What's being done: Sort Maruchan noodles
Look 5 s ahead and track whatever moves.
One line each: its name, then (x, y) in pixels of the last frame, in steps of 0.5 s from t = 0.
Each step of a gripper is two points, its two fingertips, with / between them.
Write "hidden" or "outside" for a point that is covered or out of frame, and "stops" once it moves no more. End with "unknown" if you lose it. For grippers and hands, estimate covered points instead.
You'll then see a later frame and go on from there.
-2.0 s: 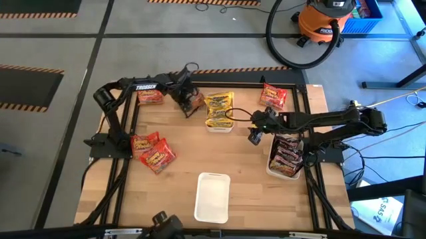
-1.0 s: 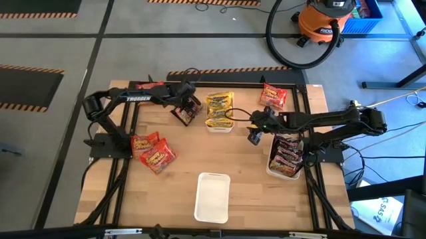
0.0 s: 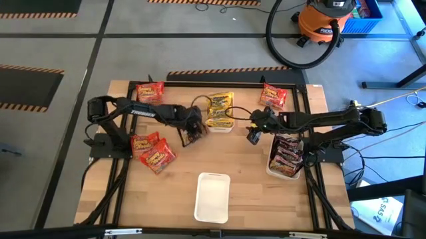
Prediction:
dark brown noodle packet: (192, 131) (198, 153) (199, 154) (201, 155) (202, 155) (201, 155) (202, 154) (202, 153) stops
robot's left gripper: (191, 127)/(195, 134) (198, 148)/(197, 156) (204, 143)/(202, 152) (190, 152)/(191, 161) (198, 150)/(198, 159) (196, 152)/(196, 161) (197, 151)/(197, 160) (198, 149)/(198, 159) (191, 151)/(192, 160) (190, 147)/(191, 155) (196, 152)/(197, 161)
robot's right gripper: (246, 127)/(250, 121) (243, 136)/(247, 130) (233, 142)/(237, 136) (219, 146)/(224, 138) (216, 146)/(222, 141) (208, 151)/(214, 146) (207, 158)/(212, 152) (209, 159)/(213, 153) (211, 143)/(219, 137) (210, 161)/(215, 154) (212, 153)/(218, 148)

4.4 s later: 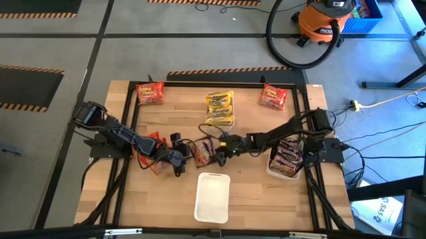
dark brown noodle packet: (204, 152) (203, 151) (203, 149) (202, 149) (202, 150) (211, 151) (234, 153) (256, 155) (276, 161) (284, 165) (285, 167)
robot's right gripper: (209, 157)/(215, 151) (212, 155)/(218, 149) (209, 149)/(215, 144) (205, 150)/(211, 145) (199, 154)/(206, 148) (201, 153)/(204, 149) (210, 150)/(212, 146) (243, 152)/(244, 147) (277, 164)/(278, 158) (285, 169)/(285, 164) (285, 169)/(285, 164)

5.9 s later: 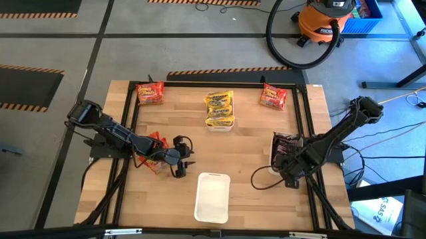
red noodle packet: (273, 97) (273, 97) (273, 97) (273, 97) (273, 97) (273, 97) (273, 98) (273, 98) (261, 114) (251, 129) (242, 142)
robot's left gripper: (194, 154)/(195, 162) (194, 154)/(195, 162) (193, 156)/(194, 164) (192, 151)/(193, 160) (193, 145)/(194, 154) (193, 145)/(194, 154) (193, 145)/(194, 154) (193, 145)/(194, 154) (193, 145)/(194, 154) (193, 145)/(194, 154) (196, 150)/(198, 158)
robot's right gripper: (284, 172)/(284, 167) (284, 173)/(285, 161) (266, 138)/(272, 129) (264, 96)/(271, 90) (271, 95)/(277, 92) (270, 99)/(270, 98) (262, 102)/(263, 102) (275, 98)/(276, 97) (262, 115)/(262, 114) (254, 132)/(254, 131) (243, 145)/(244, 145)

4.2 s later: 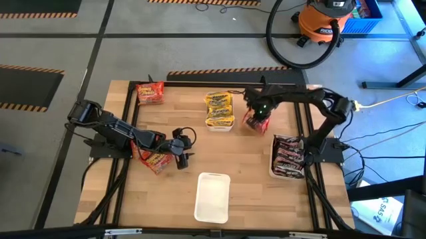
red noodle packet: (256, 121) (247, 134) (238, 147) (237, 149) (235, 151) (234, 153) (235, 154) (236, 156) stops
white plastic tray: (212, 198) (212, 198) (212, 198) (212, 198) (209, 191) (206, 192) stops
robot's left gripper: (193, 145)/(194, 154) (194, 146)/(195, 154) (199, 153)/(201, 161) (221, 155)/(222, 164) (223, 151)/(225, 160) (222, 153)/(224, 161) (226, 154)/(228, 163) stops
robot's right gripper: (258, 122)/(259, 121) (251, 138)/(251, 137) (240, 147)/(241, 146) (243, 138)/(244, 137) (246, 147)/(247, 146) (243, 149)/(243, 148) (243, 149)/(243, 148) (243, 147)/(247, 138) (240, 152)/(244, 147) (235, 158)/(238, 153) (231, 161)/(234, 155)

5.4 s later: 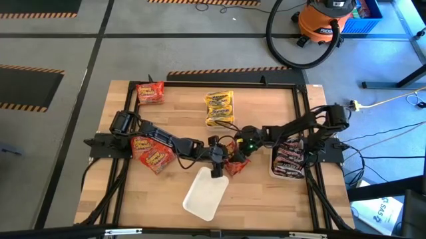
red noodle packet: (234, 159) (234, 159) (236, 157) (250, 179) (241, 177) (232, 176) (225, 175) (224, 175) (223, 172) stops
white plastic tray: (205, 194) (205, 194) (205, 194) (205, 194) (209, 196) (212, 197) (214, 199) (216, 196) (219, 191) (222, 185) (223, 182)
robot's left gripper: (227, 153)/(228, 162) (227, 153)/(228, 162) (198, 153)/(199, 163) (186, 176)/(186, 185) (197, 181)/(196, 190) (200, 176)/(201, 185) stops
robot's right gripper: (228, 162)/(232, 157) (228, 161)/(229, 159) (232, 161)/(233, 158) (246, 182)/(247, 179) (239, 176)/(240, 172) (240, 166)/(241, 162) (223, 183)/(223, 177) (223, 183)/(223, 177) (221, 176)/(221, 170) (219, 175)/(219, 169) (219, 173)/(218, 167)

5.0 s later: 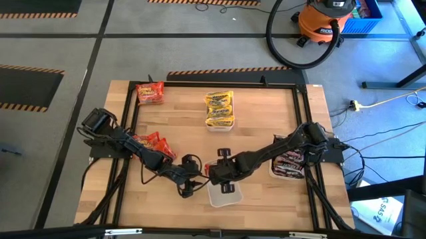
red noodle packet: (157, 156) (157, 156) (157, 156) (157, 156) (157, 156) (157, 156) (157, 156) (159, 159) (163, 163) (166, 165) (169, 165)
robot's left gripper: (202, 175)/(203, 184) (202, 176)/(202, 185) (202, 177)/(202, 186) (195, 176)/(195, 185) (180, 153)/(182, 162) (163, 136)/(167, 143) (150, 141)/(156, 148) (154, 151)/(160, 158) (162, 159)/(167, 164) (166, 163)/(169, 168) (168, 164)/(169, 167)
robot's right gripper: (219, 173)/(218, 167) (218, 173)/(217, 162) (215, 171)/(215, 160) (222, 173)/(221, 161) (236, 172)/(236, 160) (236, 173)/(235, 161) (233, 172)/(232, 161) stops

